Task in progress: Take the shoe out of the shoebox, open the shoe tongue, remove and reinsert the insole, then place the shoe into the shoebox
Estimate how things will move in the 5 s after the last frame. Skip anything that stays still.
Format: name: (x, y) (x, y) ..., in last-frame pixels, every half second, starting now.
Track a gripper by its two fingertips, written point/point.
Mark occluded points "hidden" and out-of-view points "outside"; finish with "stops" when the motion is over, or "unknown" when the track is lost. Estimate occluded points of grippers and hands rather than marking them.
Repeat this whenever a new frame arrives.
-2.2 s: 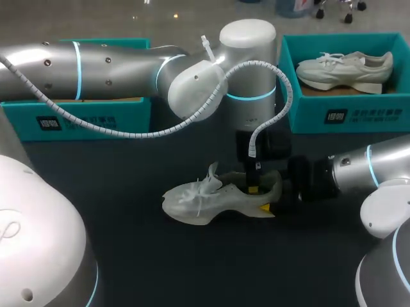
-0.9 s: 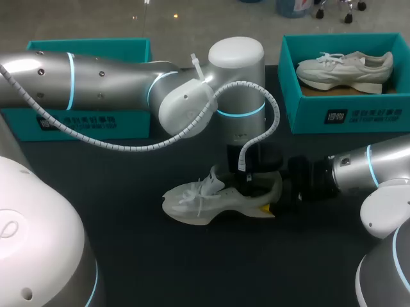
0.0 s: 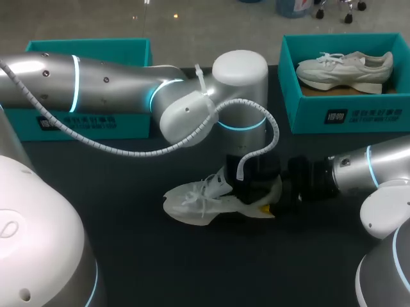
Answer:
blue and black insole: hidden hidden hidden (224, 195) (226, 191) (228, 187) (228, 186) (228, 186) (229, 186) (231, 184) (239, 180)
robot's left gripper: (242, 196)/(242, 209) (240, 199)/(240, 201) (237, 200)/(237, 201) (232, 195)/(232, 196) (238, 187)/(238, 188) (244, 179)/(244, 180) (247, 176)/(246, 189) (243, 178)/(243, 190) (242, 179)/(242, 185) (245, 182)/(245, 183) (249, 171)/(249, 172)

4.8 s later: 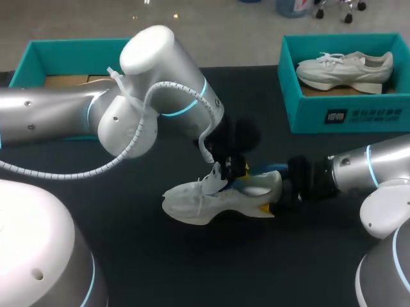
blue and black insole: (234, 182) (245, 177) (256, 172) (266, 166) (275, 159) (276, 143) (270, 131) (263, 121) (247, 116) (242, 118) (242, 118)
robot's left gripper: (246, 177)/(246, 178) (255, 166)/(255, 167) (267, 165)/(267, 166) (268, 164)/(268, 165) (279, 156)/(279, 157) (276, 131)/(276, 132) (266, 111)/(265, 111) (253, 103)/(252, 103) (234, 97)/(234, 98) (231, 100)/(231, 100) (231, 100)/(231, 100)

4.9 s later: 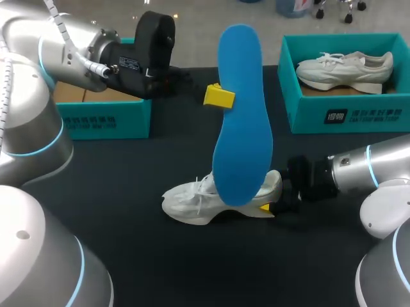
robot's right gripper: (260, 208)/(264, 185) (262, 208)/(266, 182) (269, 202)/(274, 174) (277, 195)/(282, 168) (277, 195)/(282, 167) (274, 199)/(275, 171) (269, 194)/(270, 168) (268, 195)/(267, 168) (269, 195)/(268, 168) (261, 183)/(259, 156) (248, 185)/(244, 158)

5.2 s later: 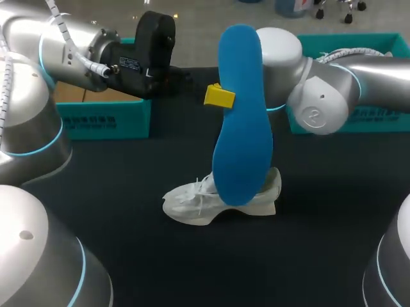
white sneaker: (222, 195) (220, 193) (217, 190) (211, 183) (219, 173) (221, 174) (218, 182) stops
robot's right gripper: (245, 190)/(242, 166) (244, 184)/(244, 182) (243, 183)/(243, 182) (237, 184)/(238, 183) (238, 183)/(240, 183) (235, 189)/(237, 189) (238, 193)/(240, 192) (226, 188)/(244, 188) (224, 171)/(258, 170) (225, 171)/(259, 170) (234, 141)/(265, 149)

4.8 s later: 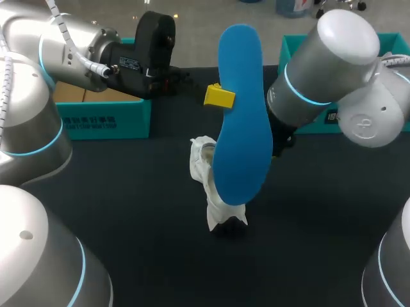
blue and black insole: (242, 118) (242, 118) (242, 118) (242, 118) (241, 117) (233, 113) (225, 109) (222, 109) (222, 113) (221, 109) (227, 99)
robot's left gripper: (231, 100)/(231, 100) (231, 100)/(231, 100) (231, 100)/(231, 100) (231, 100)/(231, 100) (230, 103)/(230, 104) (210, 99)/(210, 100) (211, 100)/(211, 102) (216, 107)/(216, 109) (212, 110)/(212, 111) (211, 112)/(211, 113) (217, 101)/(217, 102)
robot's right gripper: (229, 154)/(261, 158) (250, 118)/(276, 134) (266, 86)/(276, 113) (271, 71)/(274, 100) (269, 66)/(273, 96) (269, 66)/(273, 96) (269, 65)/(272, 95) (269, 65)/(272, 95) (269, 65)/(273, 95) (266, 66)/(270, 96) (250, 67)/(253, 91)

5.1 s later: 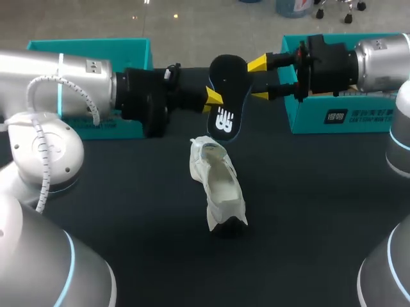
blue and black insole: (229, 97) (236, 94) (239, 95) (238, 103) (233, 113) (232, 116) (230, 120) (229, 122) (231, 120) (232, 118) (234, 116)
robot's left gripper: (220, 101)/(220, 102) (231, 99)/(230, 100) (231, 94)/(223, 109) (228, 79)/(205, 108) (228, 85)/(194, 105) (233, 82)/(194, 94) (234, 81)/(192, 87) (238, 83)/(195, 85) (238, 83)/(196, 87) (242, 75)/(202, 89) (229, 63)/(195, 86)
robot's right gripper: (248, 70)/(250, 89) (241, 79)/(242, 84) (242, 84)/(243, 86) (241, 93)/(241, 95) (235, 103)/(236, 104) (231, 111)/(231, 112) (230, 111)/(231, 113) (231, 111)/(232, 113) (231, 112)/(232, 113) (233, 109)/(233, 111) (241, 100)/(241, 102)

